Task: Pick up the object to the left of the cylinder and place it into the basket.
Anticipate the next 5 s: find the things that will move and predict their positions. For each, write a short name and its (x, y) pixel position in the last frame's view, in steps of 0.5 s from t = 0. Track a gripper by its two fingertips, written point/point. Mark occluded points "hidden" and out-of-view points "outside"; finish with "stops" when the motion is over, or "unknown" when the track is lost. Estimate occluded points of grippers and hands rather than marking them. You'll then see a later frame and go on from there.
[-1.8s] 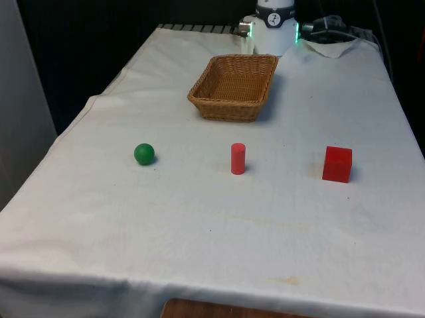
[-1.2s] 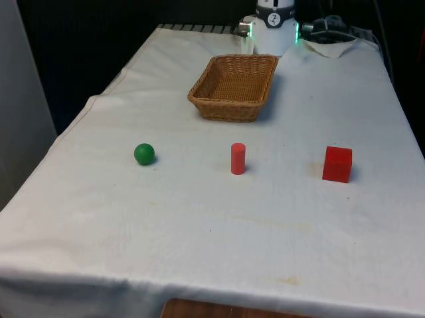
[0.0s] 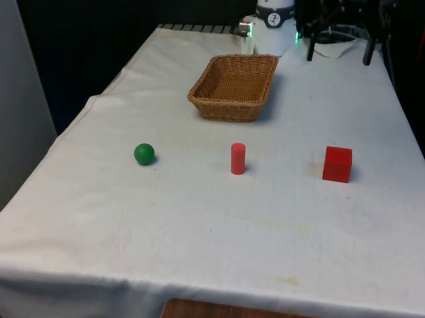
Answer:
red cube: (337, 164) (337, 164) (337, 164) (337, 164) (337, 164) (336, 164) (334, 164) (331, 162) (328, 155) (330, 137) (328, 120)
black two-finger gripper: (309, 60)/(366, 64) (315, 83)/(370, 87) (320, 105)/(374, 109) (321, 125)/(374, 128) (314, 141)/(365, 145) (316, 153)/(357, 157) (318, 166)/(350, 169) (315, 165)/(345, 168) (312, 159)/(343, 161) (314, 142)/(345, 144) (311, 125)/(343, 127)

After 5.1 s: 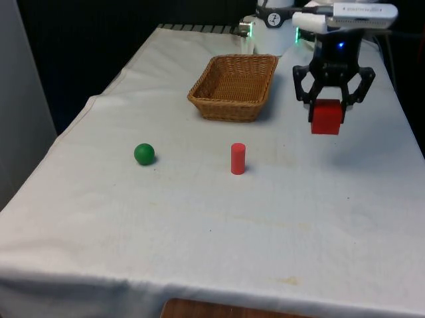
red cube: (327, 117) (317, 100) (307, 86) (296, 75) (286, 68) (275, 64) (260, 63) (244, 66) (236, 72) (227, 78) (224, 84)
black two-finger gripper: (310, 121)/(342, 123) (301, 105)/(333, 107) (292, 90)/(322, 92) (282, 80)/(310, 81) (272, 73)/(300, 73) (263, 69)/(288, 68) (248, 68)/(273, 67) (232, 71)/(256, 69) (224, 77)/(248, 75) (216, 83)/(239, 81) (212, 87)/(235, 87)

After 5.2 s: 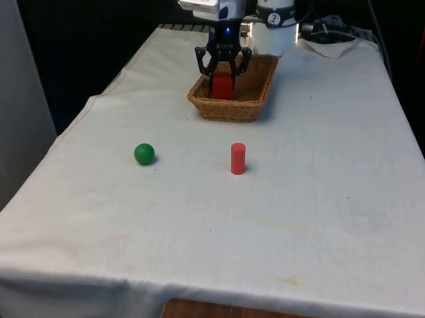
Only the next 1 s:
black two-finger gripper: (211, 89)/(234, 89) (204, 85)/(240, 85) (205, 81)/(242, 81)

